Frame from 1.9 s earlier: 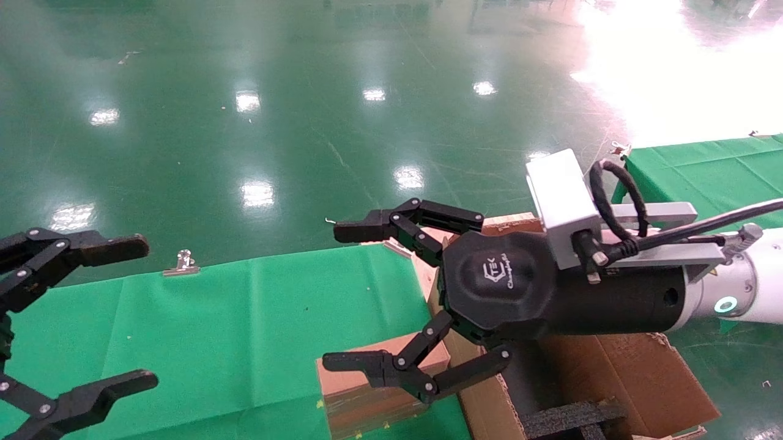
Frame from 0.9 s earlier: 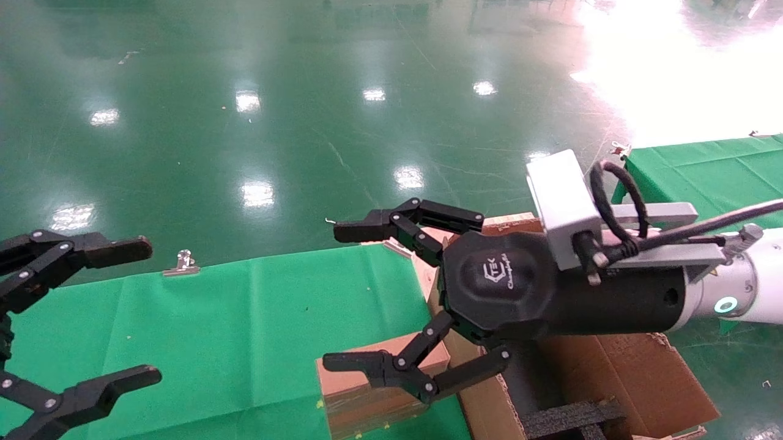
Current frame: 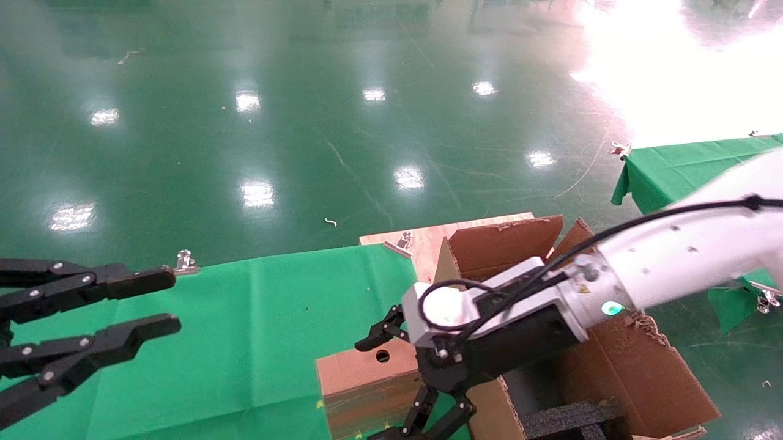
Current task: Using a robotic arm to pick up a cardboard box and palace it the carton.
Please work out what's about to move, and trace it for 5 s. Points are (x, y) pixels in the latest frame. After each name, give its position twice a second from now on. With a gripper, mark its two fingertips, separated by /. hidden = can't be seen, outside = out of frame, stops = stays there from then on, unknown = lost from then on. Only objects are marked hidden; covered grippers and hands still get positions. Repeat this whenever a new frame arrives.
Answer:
small brown cardboard box: (383, 389) (383, 389) (383, 389) (383, 389) (383, 390) (386, 378) (392, 287) (399, 219) (493, 237) (580, 258) (594, 289)
robot's left gripper: (113, 334)/(108, 284) (116, 314)/(115, 301) (116, 310)/(115, 304) (116, 320)/(113, 295) (108, 347)/(101, 275) (94, 372)/(85, 261) (89, 378)/(80, 258) stops
robot's right gripper: (371, 422)/(361, 349) (392, 400)/(374, 340) (407, 393)/(382, 339) (406, 391)/(382, 339) (402, 389)/(382, 347) (396, 370)/(386, 348) (401, 262)/(394, 242) (411, 199)/(404, 178) (517, 205)/(512, 185) (606, 237)/(603, 219) (630, 263)/(631, 250)

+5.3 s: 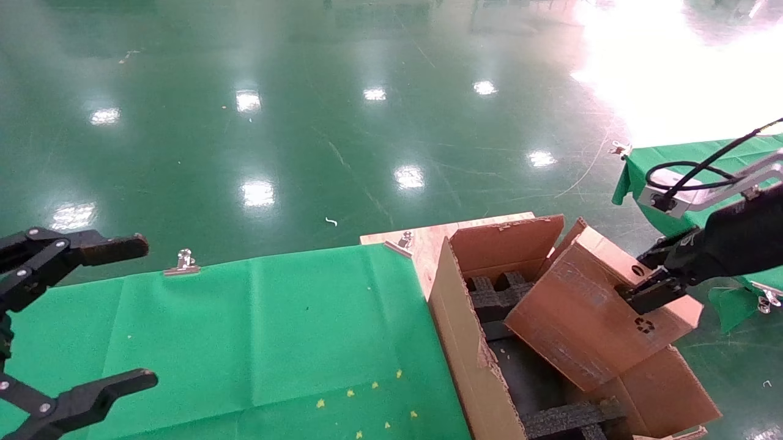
small brown cardboard box: (602, 308) (611, 310) (617, 315) (618, 323) (628, 325) (618, 332) (608, 338) (598, 348) (588, 358) stops
robot's right gripper: (622, 282)/(628, 272) (625, 291)/(633, 285) (622, 293)/(631, 286) (623, 305)/(632, 300) (629, 308)/(641, 303) (621, 315)/(632, 311) (608, 327)/(619, 324) (596, 342)/(607, 340) (587, 360)/(597, 357) (579, 362)/(588, 358) (578, 362)/(592, 357)

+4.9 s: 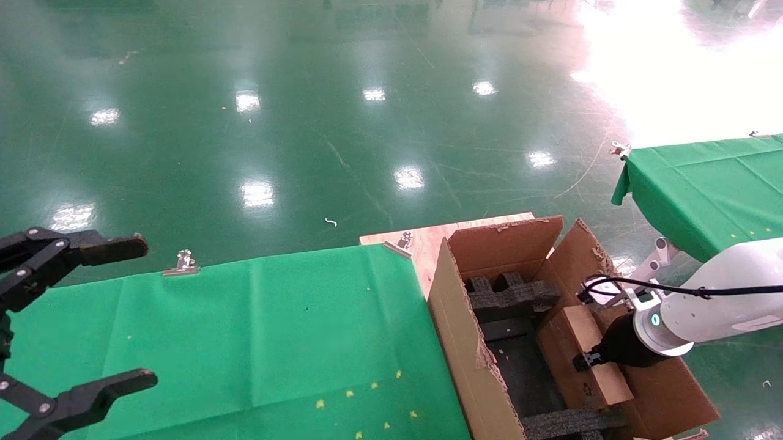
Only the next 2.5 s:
small brown cardboard box: (584, 359) (577, 350) (562, 354) stops
robot's right gripper: (578, 362)/(591, 358) (575, 357)/(599, 349) (554, 311)/(590, 300) (477, 246)/(515, 235) (439, 246)/(476, 235) (390, 270)/(424, 248)

